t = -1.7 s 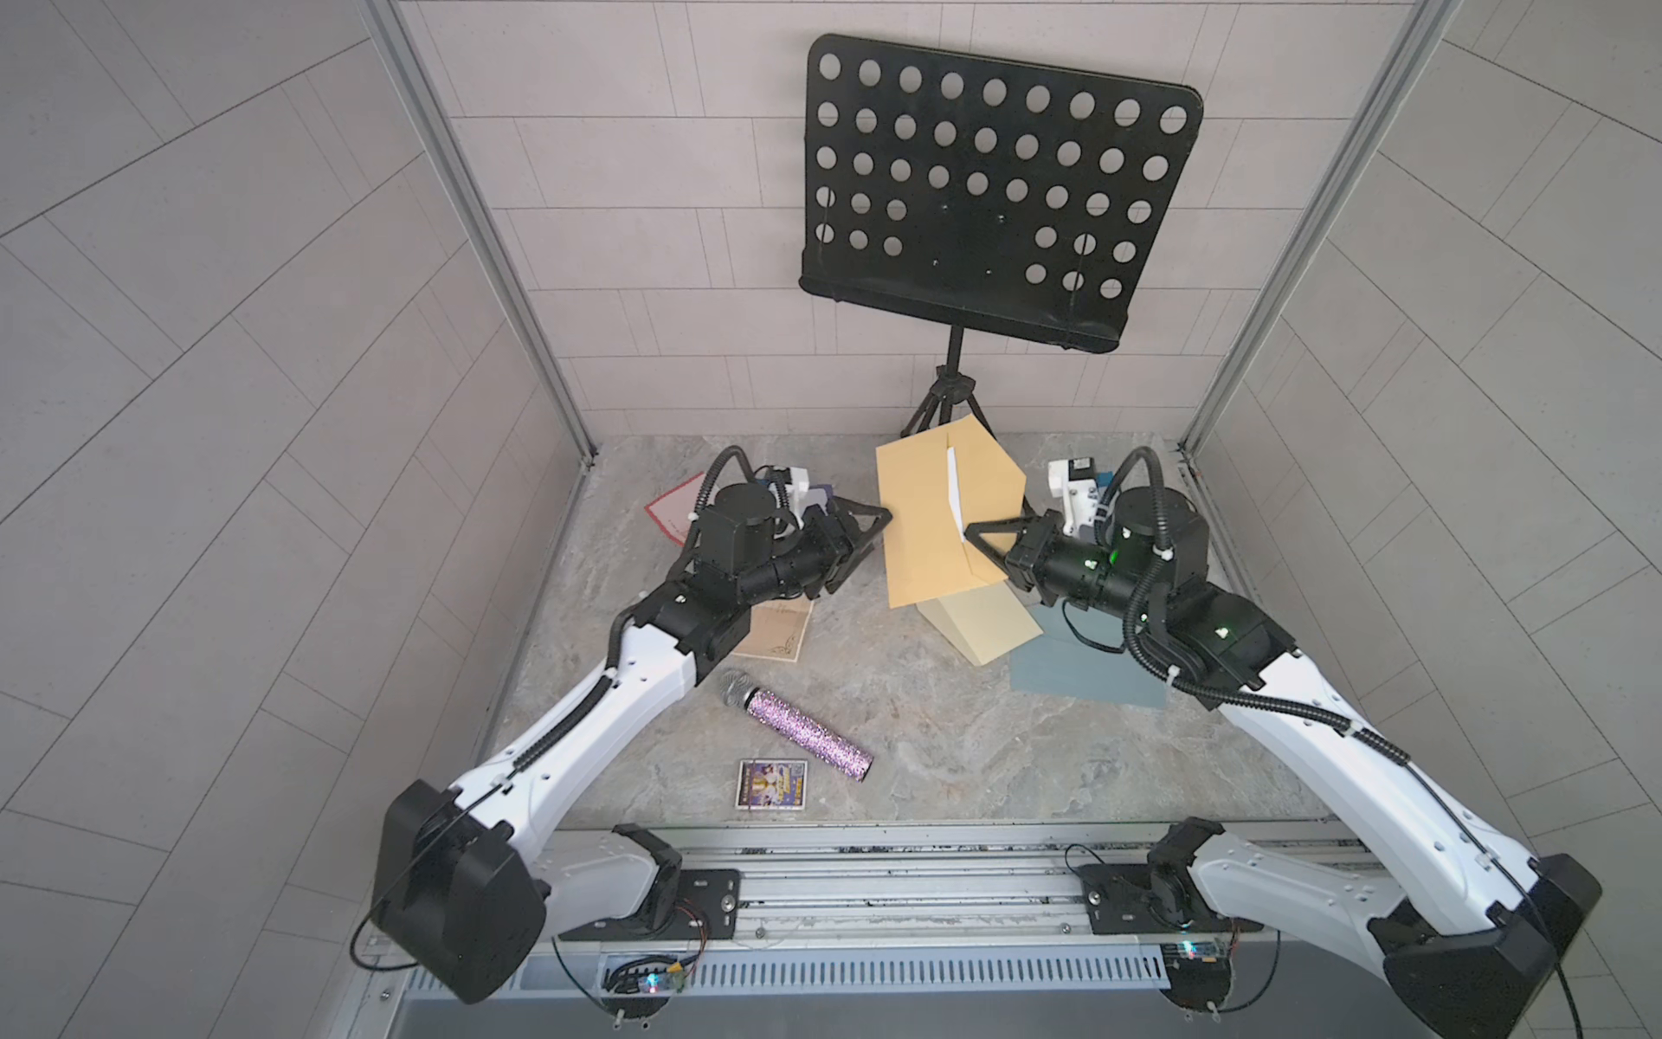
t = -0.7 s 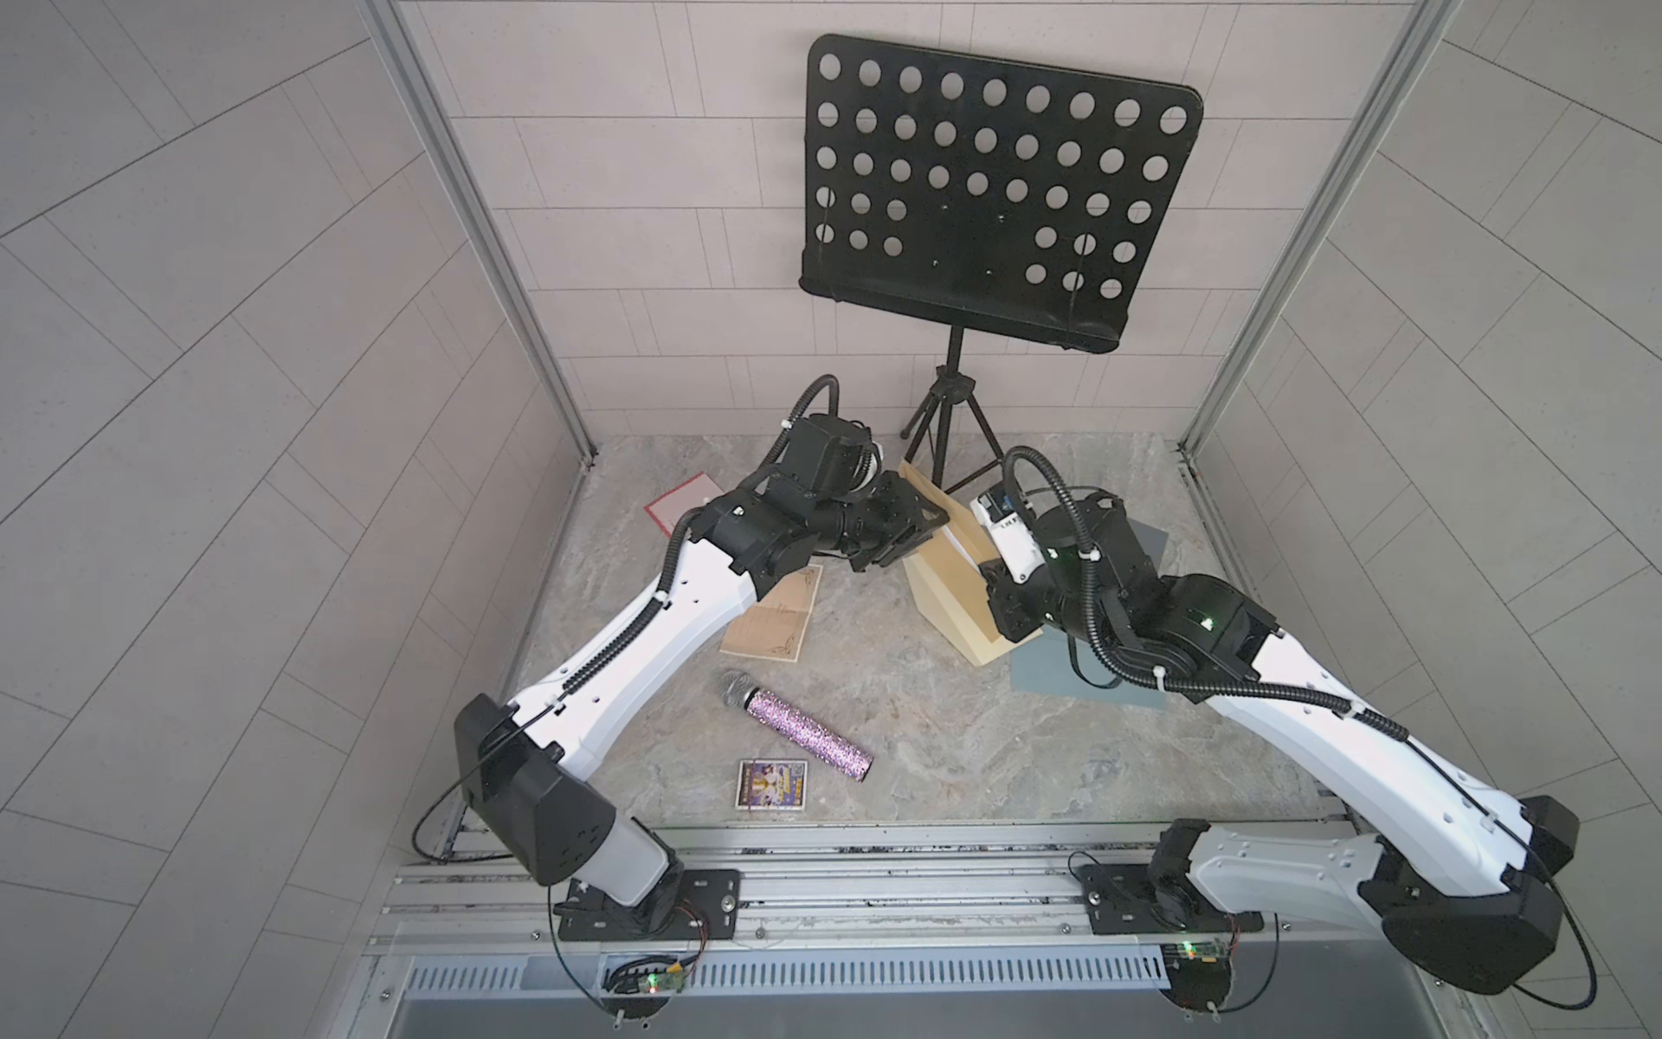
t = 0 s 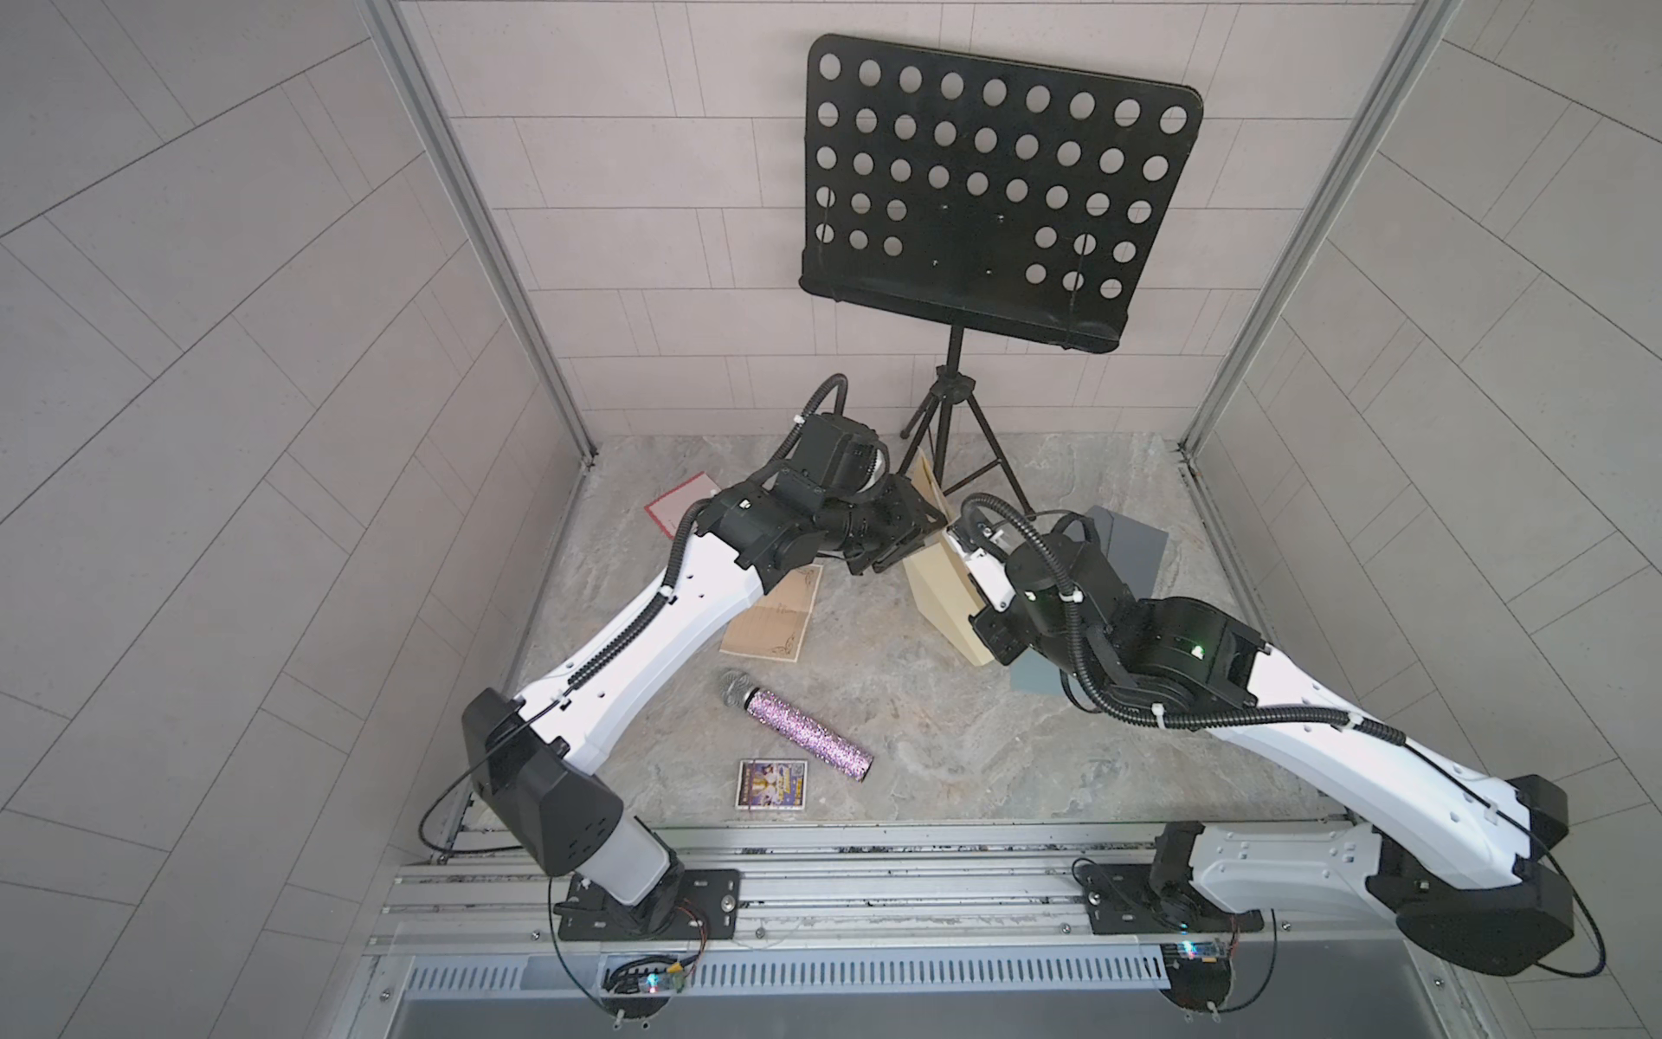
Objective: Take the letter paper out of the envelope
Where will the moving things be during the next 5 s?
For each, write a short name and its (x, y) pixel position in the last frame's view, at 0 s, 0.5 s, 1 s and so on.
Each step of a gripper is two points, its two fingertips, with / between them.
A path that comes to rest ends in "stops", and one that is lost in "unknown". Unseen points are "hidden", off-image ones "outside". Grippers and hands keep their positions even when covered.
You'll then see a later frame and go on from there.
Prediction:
left gripper: (945, 519)/(922, 543) (947, 510)/(923, 535) (948, 501)/(925, 527) (948, 514)/(927, 536) (937, 536)/(922, 553) (927, 555)/(916, 569) (930, 540)/(917, 557) (948, 500)/(928, 524) (949, 507)/(929, 530) (931, 495)/(919, 516) (917, 467)/(908, 490)

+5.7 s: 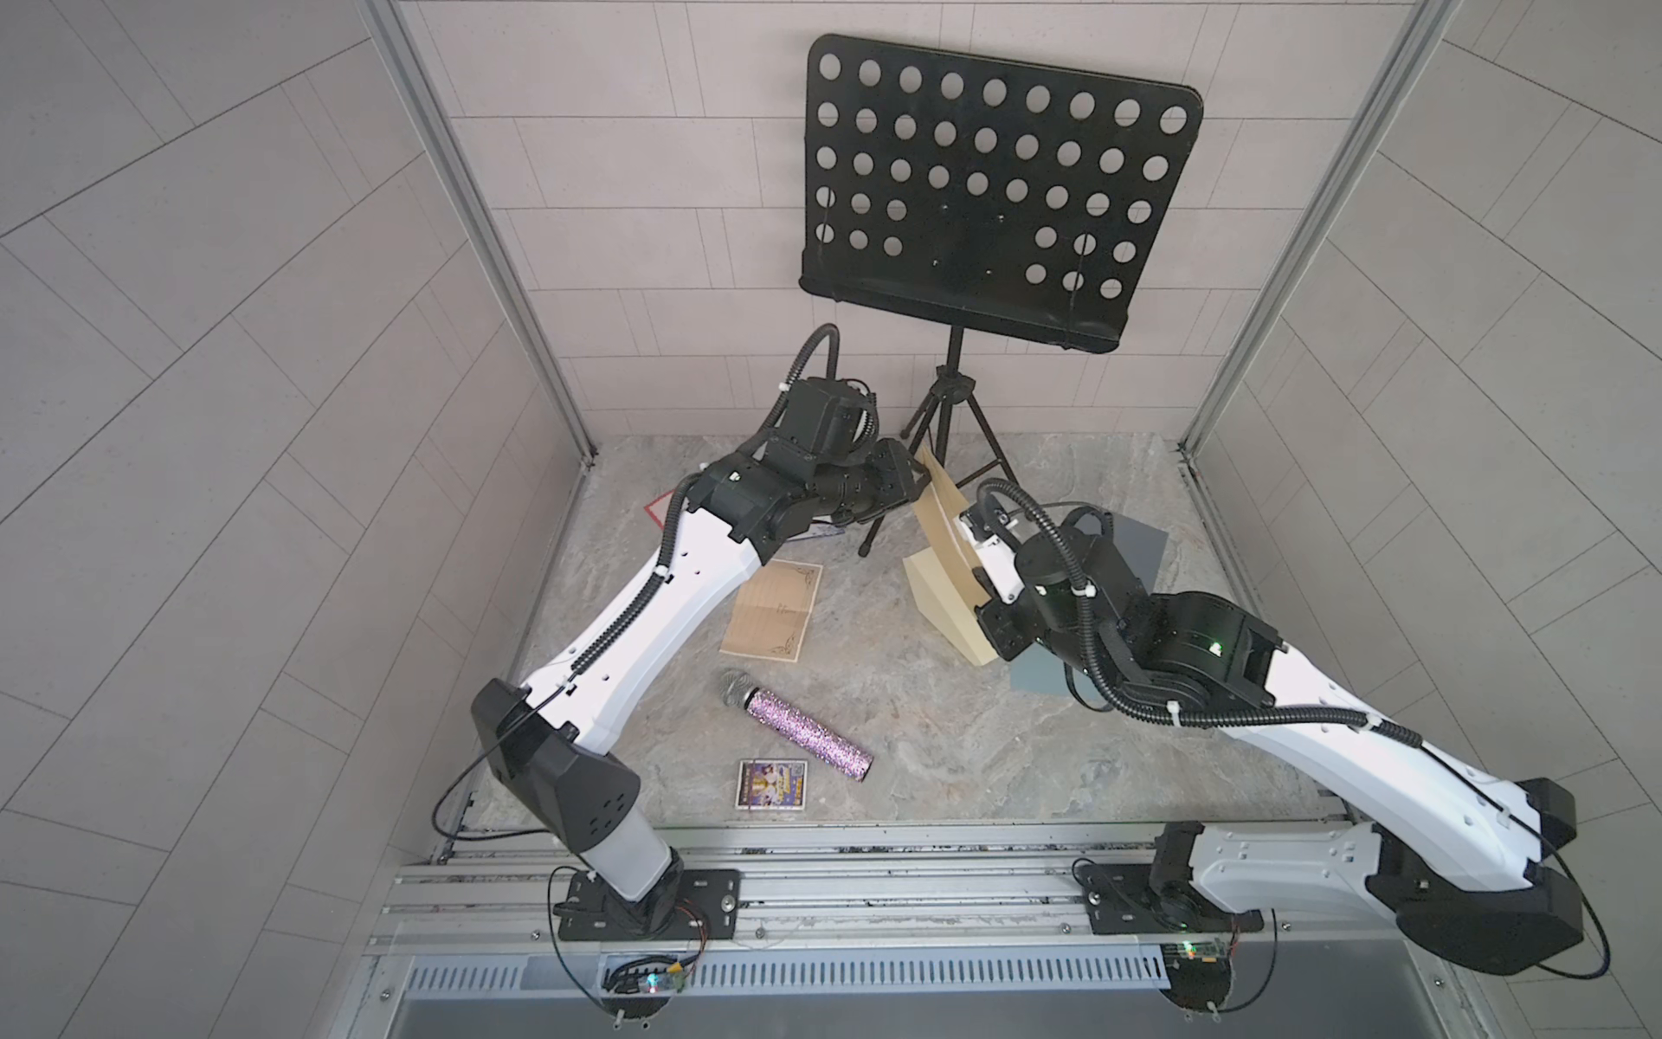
orange envelope: (956, 532) (953, 535) (950, 539) (950, 547) (950, 553) (938, 561) (920, 570) (926, 565) (932, 561) stops
left gripper: (927, 473)/(914, 496) (914, 484)/(905, 503) (905, 497)/(900, 512) (911, 516)/(905, 528) stops
right gripper: (979, 582)/(987, 587) (979, 582)/(987, 587) (979, 582)/(986, 588) (976, 580)/(984, 586) (974, 564)/(982, 574) (975, 581)/(985, 596) (979, 602)/(996, 623) (911, 602)/(930, 619) (935, 571)/(945, 595) (927, 561)/(938, 579) (917, 558)/(927, 571)

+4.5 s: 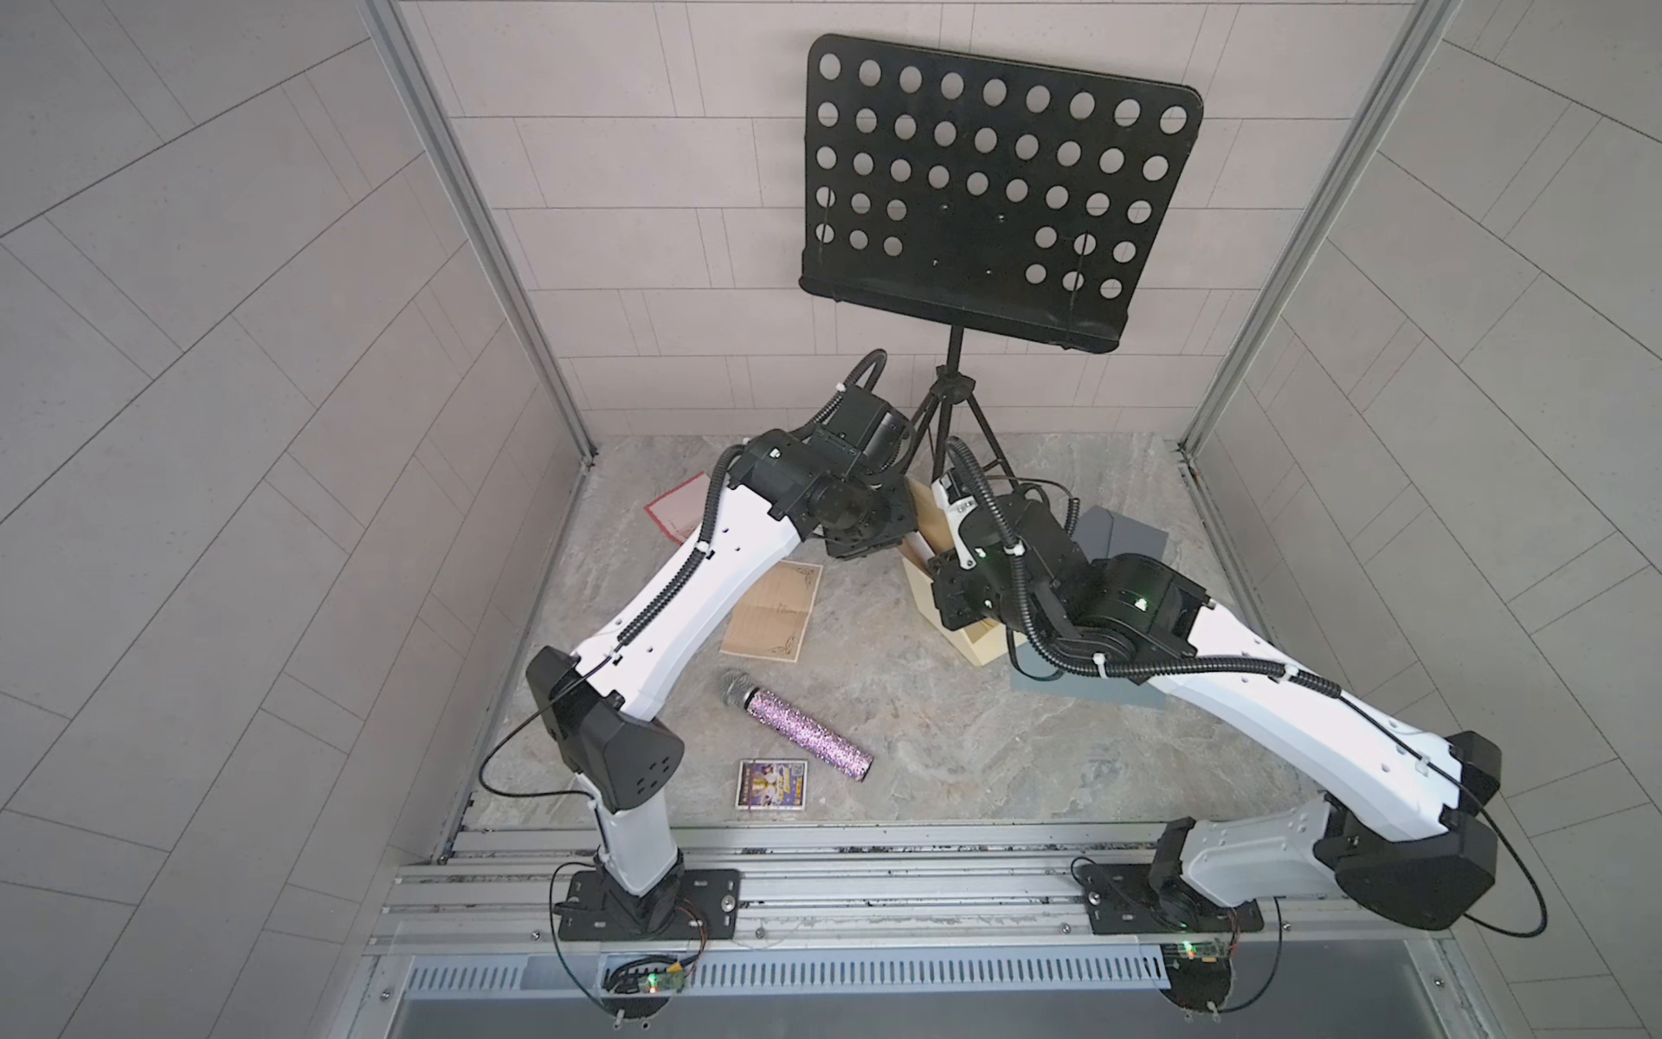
orange envelope: (938, 556) (938, 556) (938, 556) (938, 566) (930, 577) (899, 604) (890, 643) (901, 644) (905, 642) (897, 643) (879, 660)
blue-bordered floral letter paper: (930, 558) (930, 558) (930, 558) (932, 558) (940, 548) (993, 546) (1004, 582) (997, 605) (956, 629) (915, 641) (908, 656)
left gripper: (911, 527)/(906, 535) (906, 525)/(901, 532) (904, 525)/(898, 532) (909, 532)/(904, 540) (909, 540)/(904, 548) (888, 564)/(880, 568) (893, 602)/(886, 604) (901, 597)/(893, 600) (901, 593)/(893, 596) (903, 589)/(875, 595) (902, 587)/(854, 590)
right gripper: (927, 561)/(938, 579) (917, 558)/(927, 571) (919, 558)/(927, 569) (930, 553)/(935, 561) (956, 548)/(961, 556) (1016, 550)/(1021, 558) (1028, 583)/(1033, 589) (1015, 605)/(1021, 610) (983, 625)/(988, 632) (942, 641)/(947, 647) (932, 650)/(937, 655)

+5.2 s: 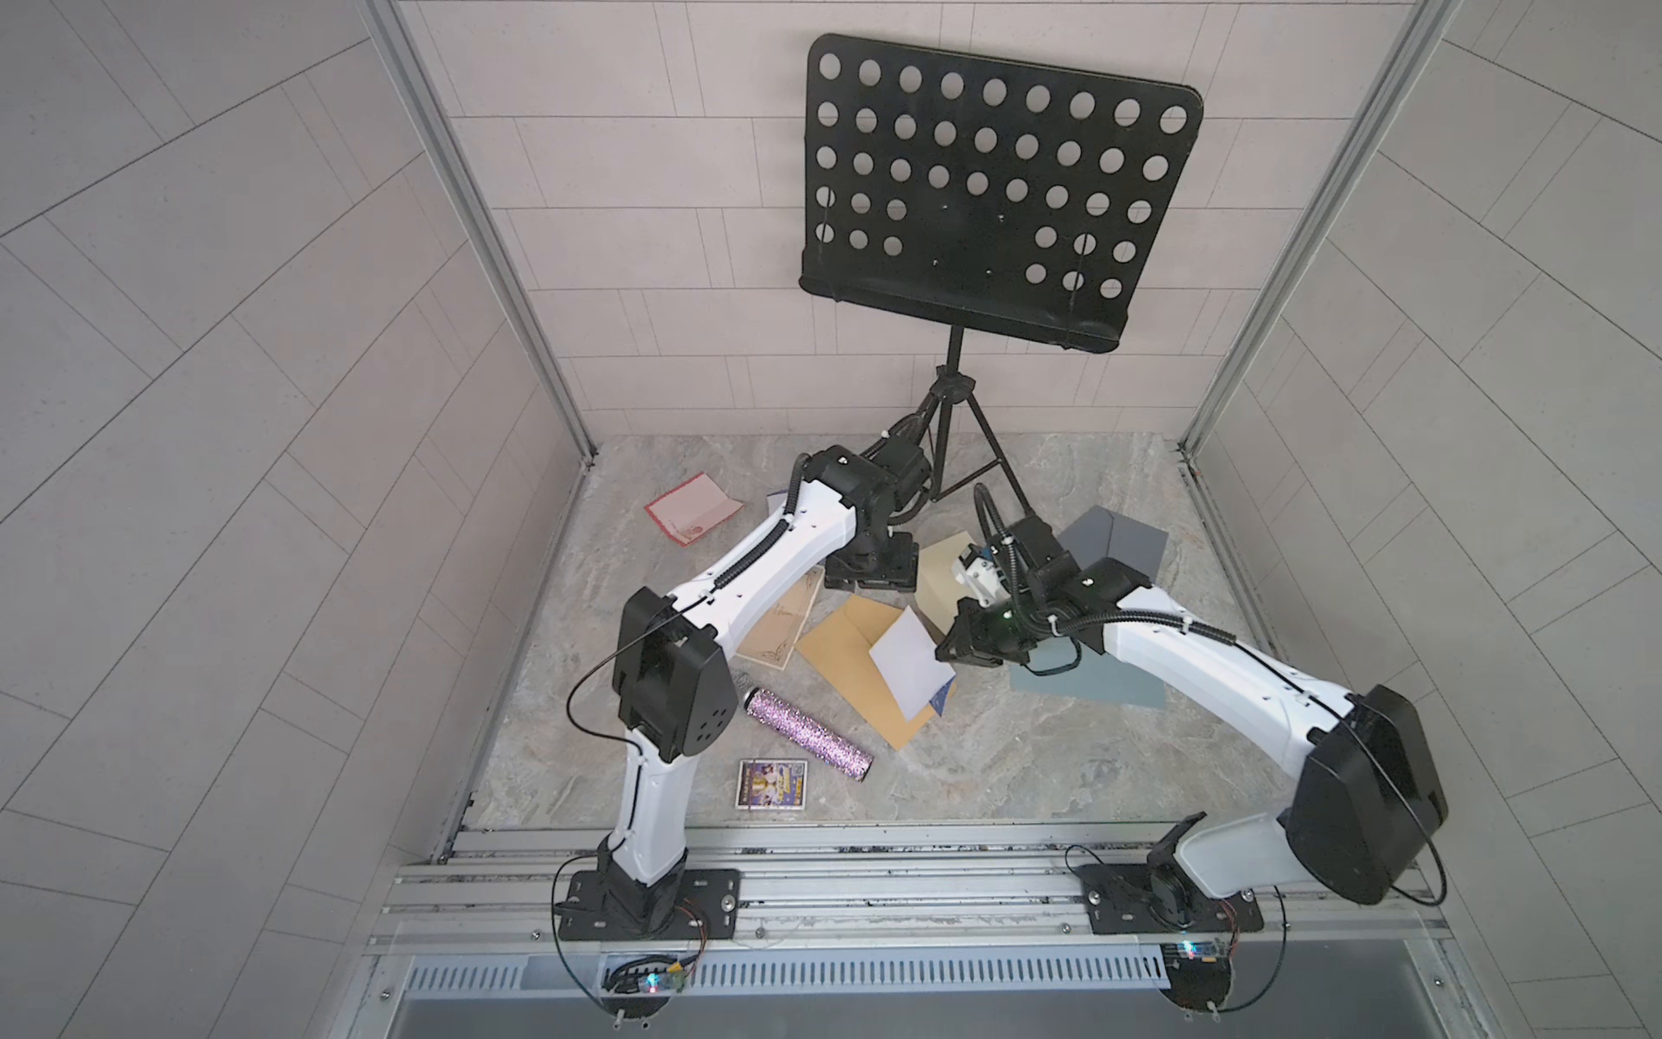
blue-bordered floral letter paper: (911, 662) (956, 578) (962, 521) (957, 516) (943, 521) (915, 523) (904, 519) (907, 515) (919, 508) (930, 501) (930, 498)
left gripper: (901, 587)/(847, 587) (890, 503)/(849, 545) (923, 468)/(899, 527) (945, 486)/(923, 525) (943, 502)/(925, 514) (909, 490)/(899, 501) (896, 487)/(885, 498) (895, 477)/(879, 499) (899, 456)/(871, 501) (875, 462)/(847, 505) (876, 472)/(847, 510)
right gripper: (935, 652)/(940, 657) (986, 575)/(991, 581) (993, 520)/(998, 528) (988, 513)/(993, 520) (984, 525)/(995, 540) (961, 564)/(990, 606) (913, 567)/(939, 613) (907, 545)/(921, 574) (924, 538)/(934, 555) (945, 513)/(951, 522) (954, 492)/(959, 500)

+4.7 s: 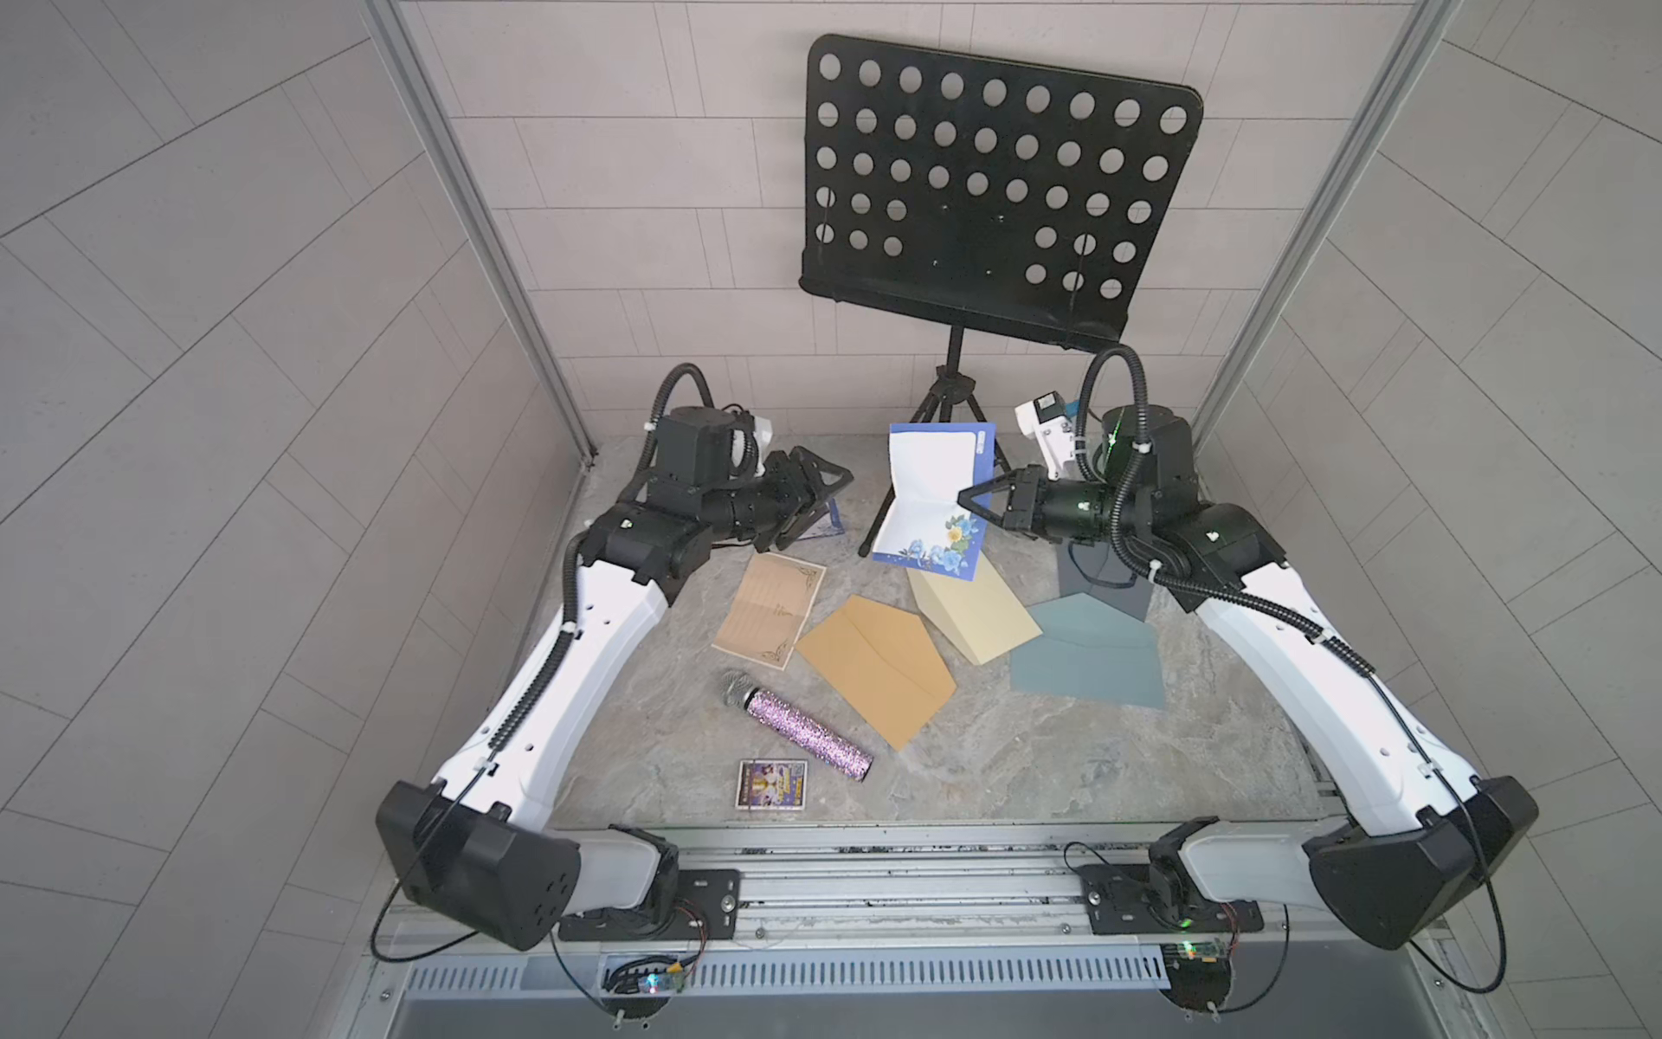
blue-bordered floral letter paper: (935, 499) (926, 497) (929, 486) (934, 494) (938, 512) (753, 571) (652, 649) (650, 660) (651, 664) (658, 655) (666, 649)
left gripper: (852, 475)/(828, 509) (897, 469)/(863, 511) (915, 482)/(901, 499) (915, 492)/(909, 500) (911, 501)/(906, 509) (737, 561)/(732, 571) (647, 616)/(641, 626) (647, 628)/(640, 640) (650, 628)/(638, 644) (661, 604)/(633, 628) (714, 558)/(681, 584)
right gripper: (956, 494)/(961, 501) (953, 491)/(957, 499) (957, 481)/(962, 488) (960, 486)/(966, 494) (966, 499)/(976, 514) (1015, 540)/(1036, 558) (1002, 569)/(1023, 584) (998, 566)/(1020, 583) (997, 561)/(1019, 582) (1003, 555)/(1023, 582) (1016, 532)/(1022, 571)

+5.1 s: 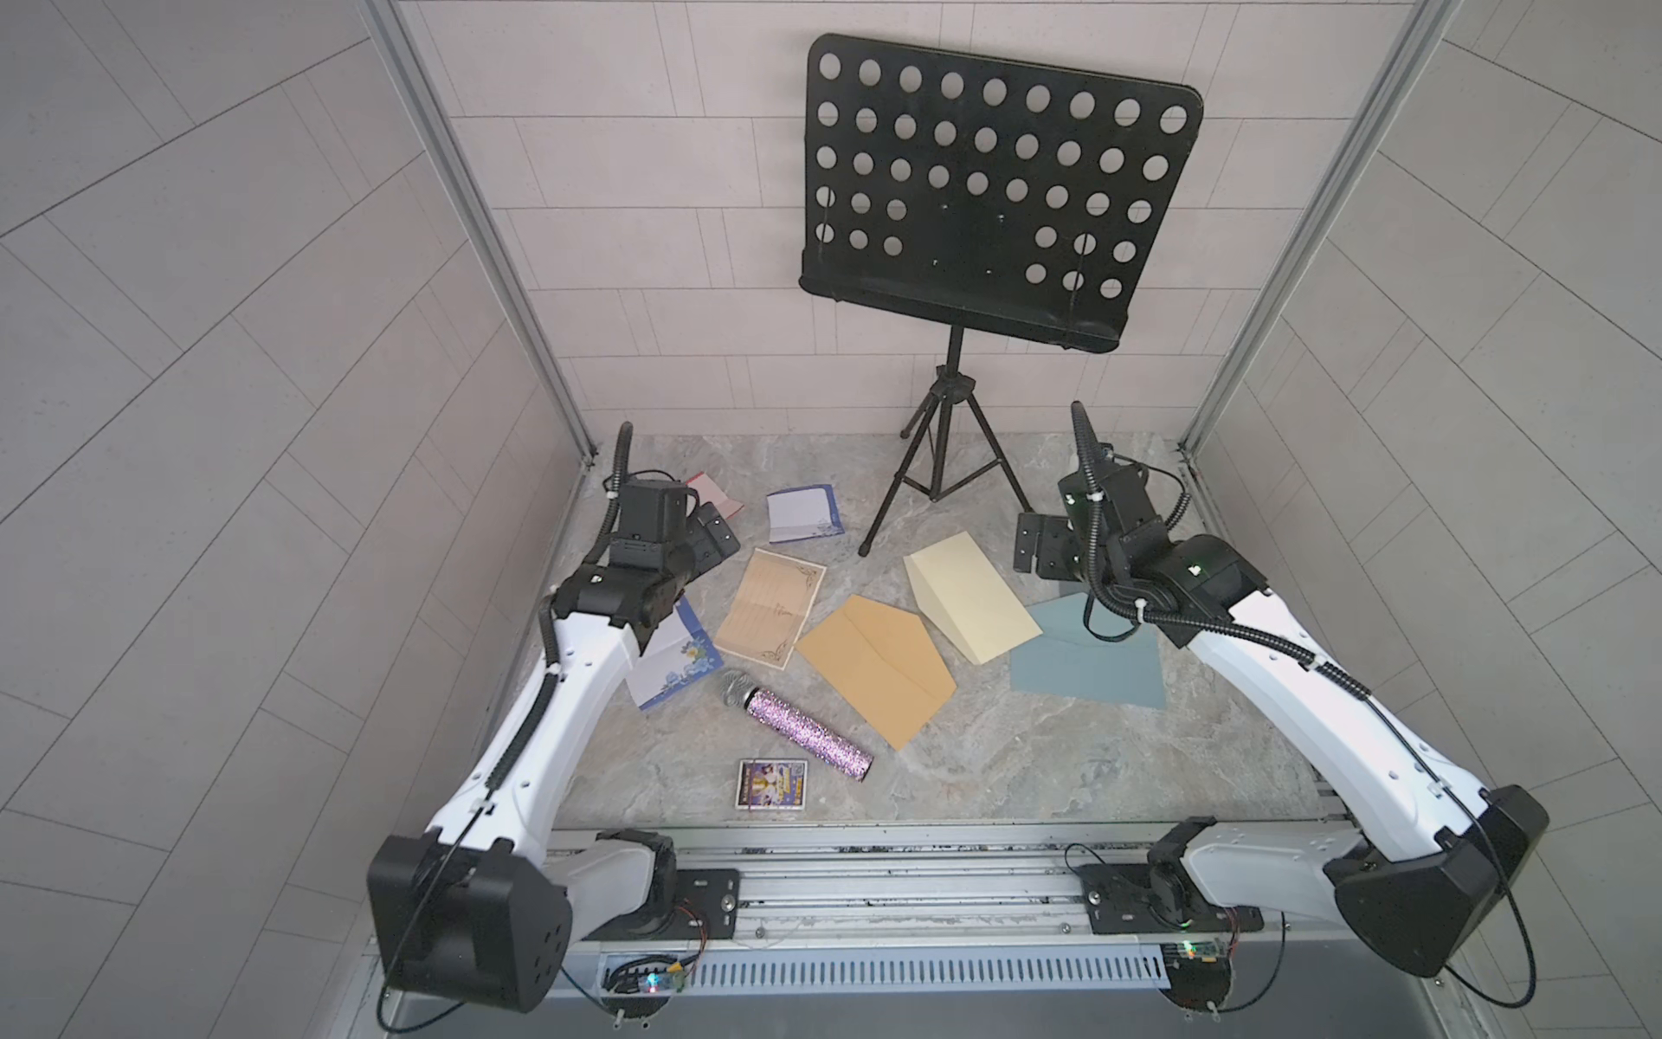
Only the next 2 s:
left gripper: (737, 543)/(706, 566) (686, 623)/(571, 655) (706, 618)/(608, 636) (714, 600)/(621, 618) (717, 603)/(623, 621)
right gripper: (1021, 522)/(1021, 566) (1060, 603)/(1158, 605) (1062, 605)/(1166, 608) (1067, 610)/(1174, 616) (1072, 603)/(1182, 605)

